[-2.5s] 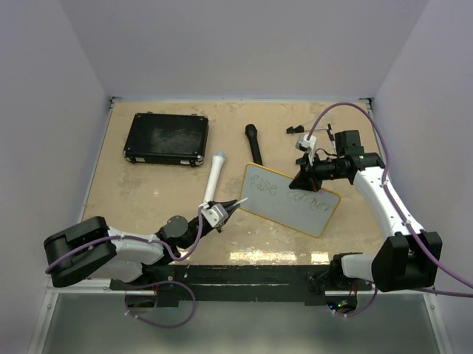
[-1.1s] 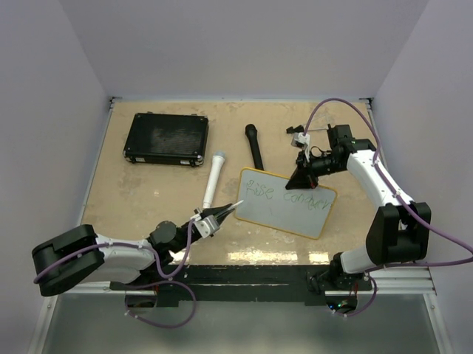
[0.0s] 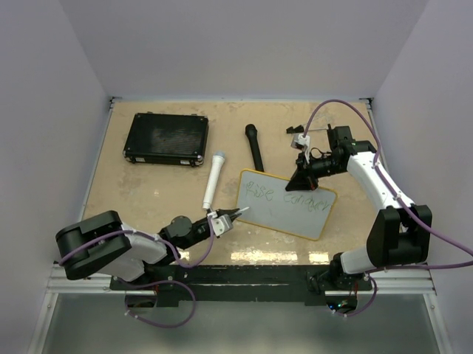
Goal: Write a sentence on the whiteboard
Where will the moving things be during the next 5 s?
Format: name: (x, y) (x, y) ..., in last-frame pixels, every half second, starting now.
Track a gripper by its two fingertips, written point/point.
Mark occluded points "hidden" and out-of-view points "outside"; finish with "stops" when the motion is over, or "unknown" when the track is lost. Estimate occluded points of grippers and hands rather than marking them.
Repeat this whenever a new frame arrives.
yellow-framed whiteboard: (286, 204) (286, 204) (286, 204) (286, 204) (286, 205) (286, 206) (287, 204) (292, 194) stops
white marker pen: (233, 215) (235, 214) (235, 212) (231, 211) (228, 212) (229, 211) (232, 203) (236, 196) stops
robot's left gripper: (240, 210)/(241, 212) (242, 208)/(243, 210) (242, 207)/(243, 209) (237, 204)/(238, 207) (235, 206)/(236, 209) (235, 209)/(236, 211) (238, 198)/(240, 200) (241, 191)/(242, 193) (242, 197)/(243, 199) (243, 195)/(244, 197) (242, 193)/(243, 195)
robot's right gripper: (286, 188)/(286, 187) (286, 188)/(286, 187) (286, 188)/(287, 187) (286, 188)/(287, 187) (286, 188)/(287, 188) (287, 189)/(287, 188) (287, 188)/(287, 187) (293, 178)/(293, 177) stops

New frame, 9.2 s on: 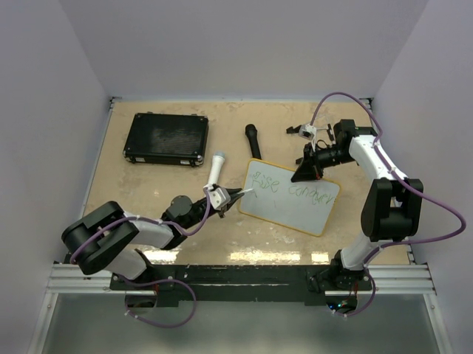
white marker pen: (236, 194) (236, 195) (236, 195) (236, 196) (237, 196) (237, 197) (236, 202) (234, 207) (230, 210) (234, 206) (237, 204)
robot's left gripper: (242, 190)/(243, 192) (242, 190)/(243, 192) (242, 191)/(243, 193) (242, 192)/(243, 194) (242, 192)/(243, 194) (242, 192)/(243, 194) (241, 197)/(242, 199) (240, 203)/(241, 206) (235, 207)/(236, 209) (240, 202)/(241, 204) (247, 198)/(248, 200)

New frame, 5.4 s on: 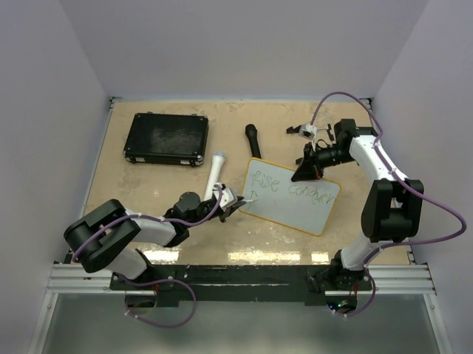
white marker pen: (239, 202) (232, 202) (231, 203) (233, 205) (235, 207) (237, 208) (241, 207) (244, 208) (243, 213) stops
robot's left gripper: (244, 198)/(245, 200) (238, 196)/(240, 199) (237, 205)/(239, 207) (237, 209)/(238, 211) (238, 207)/(240, 209) (247, 204)/(248, 206) (247, 202)/(248, 204) (249, 201)/(251, 203) (250, 210)/(251, 212) stops

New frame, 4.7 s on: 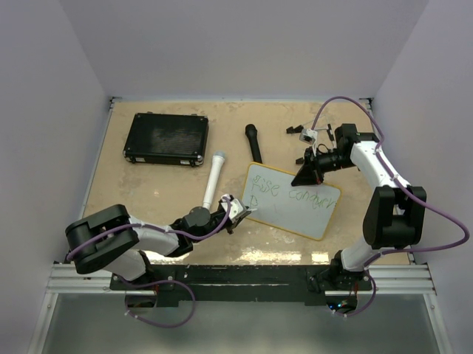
robot's left gripper: (249, 208)/(251, 210) (253, 207)/(254, 209) (252, 205)/(253, 207) (248, 204)/(249, 206) (248, 209)/(249, 211) (252, 210)/(253, 212) (250, 203)/(251, 205) (240, 210)/(241, 212) (242, 209)/(244, 211) (253, 207)/(254, 209) (258, 208)/(259, 210)

